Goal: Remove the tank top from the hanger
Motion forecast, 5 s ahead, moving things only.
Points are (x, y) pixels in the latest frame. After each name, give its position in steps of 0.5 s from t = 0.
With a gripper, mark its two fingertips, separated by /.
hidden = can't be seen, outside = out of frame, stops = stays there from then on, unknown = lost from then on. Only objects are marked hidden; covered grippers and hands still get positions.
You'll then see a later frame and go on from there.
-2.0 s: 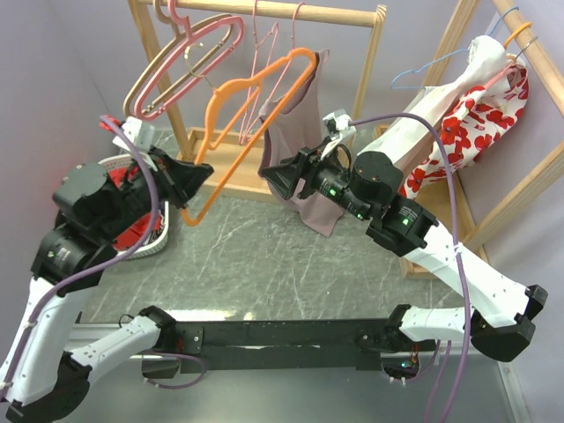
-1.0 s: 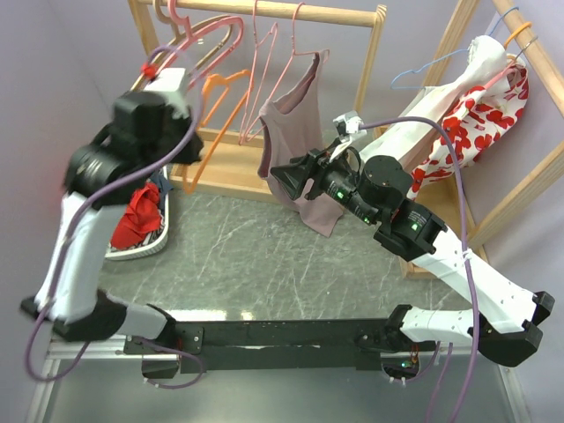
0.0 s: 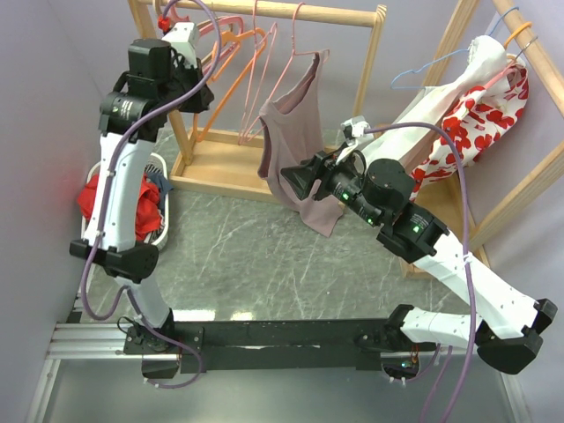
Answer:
orange plastic hanger: (224, 75) (224, 75) (219, 69) (225, 68) (217, 69) (222, 67) (216, 68) stops
mauve tank top: (300, 150) (300, 150) (300, 150) (300, 150) (300, 150) (300, 150) (300, 151) (301, 153) (290, 156) (268, 158) (254, 188)
pink wire hanger: (287, 82) (287, 82) (287, 82) (287, 82) (287, 82) (287, 82) (289, 82) (293, 84) (284, 85) (263, 85) (252, 133)
robot's left gripper: (212, 96)/(212, 96) (212, 96)/(212, 96) (190, 107)/(221, 108) (165, 103)/(200, 109) (250, 105)/(277, 117) (259, 98)/(287, 109) (272, 106)/(281, 109) (276, 107)/(277, 108) (269, 98)/(270, 99) (239, 110)/(241, 111) (210, 179)/(211, 180)
robot's right gripper: (283, 168)/(301, 161) (284, 167)/(303, 160) (283, 167)/(302, 160) (298, 161)/(319, 157) (329, 151)/(351, 150) (324, 155)/(346, 154) (322, 158)/(344, 157) (322, 158)/(344, 157) (323, 158)/(344, 157) (328, 157)/(351, 156) (310, 154)/(334, 151)

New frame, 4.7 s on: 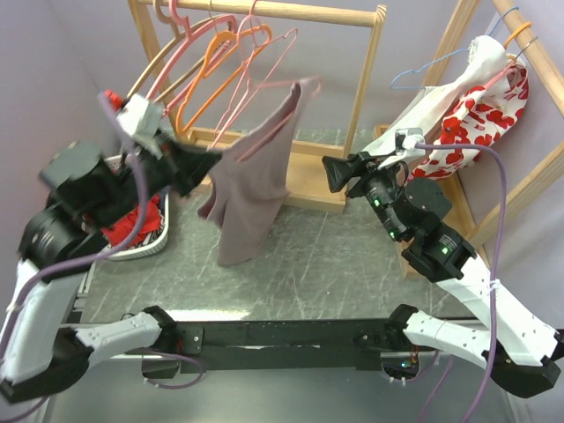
mauve tank top: (254, 176) (254, 200) (255, 218) (256, 216) (258, 215) (262, 209) (254, 235) (252, 250) (256, 254) (259, 259) (252, 266)
pink wire hanger: (252, 120) (253, 145) (253, 165) (252, 164) (251, 166) (246, 174) (254, 166) (266, 161) (282, 160) (300, 153) (322, 144)
robot's left gripper: (220, 151)/(221, 152) (222, 191)/(223, 192) (224, 192)/(225, 193) (225, 194)/(226, 195) (223, 197)/(224, 198) (209, 205)/(210, 206) (223, 197)/(224, 198) (238, 188)/(240, 189) (252, 191)/(253, 192) (264, 196)/(267, 198) (235, 189)/(259, 200)
robot's right gripper: (325, 156)/(349, 154) (301, 154)/(325, 149) (298, 154)/(319, 152) (299, 155)/(310, 154) (321, 148)/(321, 148) (340, 140)/(340, 140) (307, 167)/(321, 166) (295, 169)/(311, 166) (263, 164)/(274, 161) (265, 157)/(265, 157) (284, 147)/(284, 147)

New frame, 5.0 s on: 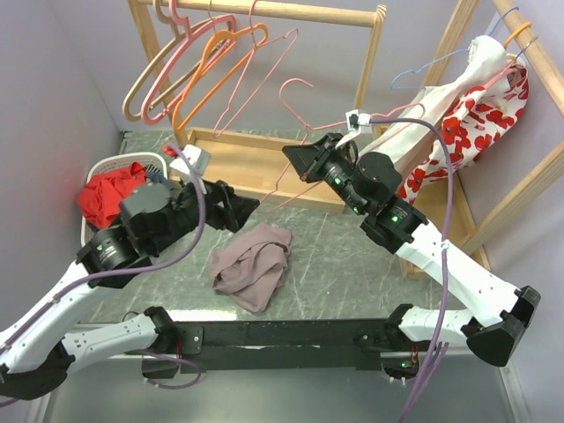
mauve tank top: (251, 266) (251, 266) (251, 266) (252, 266) (254, 265) (243, 208) (168, 183) (123, 183) (133, 193) (136, 197) (128, 195)
pink wire hanger: (324, 144) (361, 141) (376, 146) (383, 150) (383, 151) (381, 152) (374, 151) (370, 150) (362, 149) (351, 148) (344, 148)
robot's left gripper: (235, 190)/(259, 200) (240, 231)/(270, 239) (247, 252)/(275, 257) (249, 259)/(277, 262) (265, 259)/(265, 259) (251, 193)/(252, 193) (149, 135)/(149, 135) (92, 131)/(92, 130) (106, 166)/(106, 166) (97, 190)/(124, 173) (146, 147)/(171, 147)
robot's right gripper: (286, 146)/(286, 146) (316, 140)/(316, 140) (334, 144)/(334, 144) (336, 147)/(336, 147) (336, 147)/(336, 147) (334, 148)/(334, 148) (327, 150)/(327, 150) (323, 150)/(323, 150) (319, 150)/(319, 150) (308, 151)/(308, 151) (300, 151)/(300, 151)

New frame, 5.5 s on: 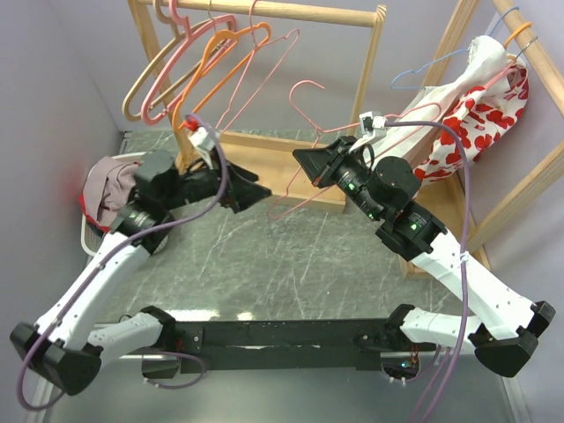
pink wire hanger: (338, 147) (341, 146) (337, 141) (316, 133) (283, 134) (272, 118) (284, 86) (288, 68) (285, 63) (278, 68) (279, 72)
robot's left gripper: (257, 177)/(270, 190) (289, 172)/(295, 179) (298, 177)/(298, 177) (289, 173)/(289, 173) (257, 168)/(257, 168) (261, 154)/(261, 154) (273, 108)/(273, 108) (281, 103)/(281, 103) (280, 92)/(280, 92) (277, 105)/(285, 106) (253, 108)/(286, 111)
robot's right gripper: (296, 150)/(296, 150) (297, 149)/(297, 149) (299, 148)/(299, 148) (289, 149)/(305, 148) (308, 146)/(326, 145) (329, 141)/(349, 142) (325, 143)/(347, 144) (324, 144)/(346, 145) (321, 144)/(344, 145) stops

